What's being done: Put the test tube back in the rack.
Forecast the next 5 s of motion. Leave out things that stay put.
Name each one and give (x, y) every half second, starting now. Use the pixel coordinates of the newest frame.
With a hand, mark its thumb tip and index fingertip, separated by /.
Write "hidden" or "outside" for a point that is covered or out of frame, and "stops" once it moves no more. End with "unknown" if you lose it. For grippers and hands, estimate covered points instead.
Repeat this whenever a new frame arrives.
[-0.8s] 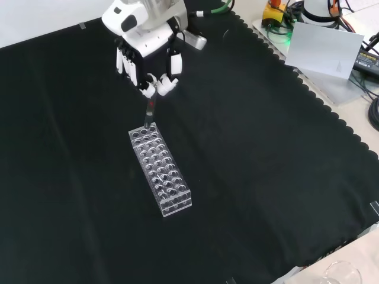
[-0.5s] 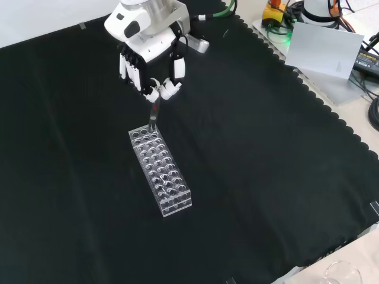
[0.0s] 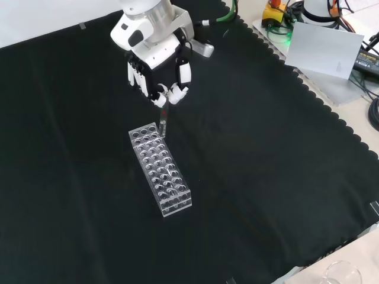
clear glass test tube: (164, 115) (168, 122) (165, 128) (164, 131) (163, 134) (163, 136) (164, 138) (165, 140) (165, 141) (165, 143) (165, 147)
white and black robot hand: (172, 99)/(162, 104) (175, 106)/(165, 112) (171, 114)/(161, 120) (170, 117)/(160, 122) (169, 119)/(159, 125) (168, 122)/(158, 127) (169, 124)/(160, 130) (170, 126)/(161, 132) (170, 127)/(161, 133) (170, 128)/(161, 134) (170, 133)/(161, 139)

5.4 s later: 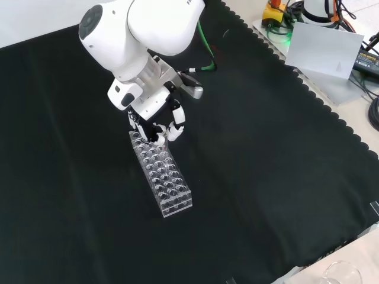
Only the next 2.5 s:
white and black robot hand: (170, 137)/(162, 143) (170, 137)/(162, 143) (174, 140)/(156, 148) (179, 145)/(147, 155) (179, 137)/(138, 148) (176, 121)/(128, 131)

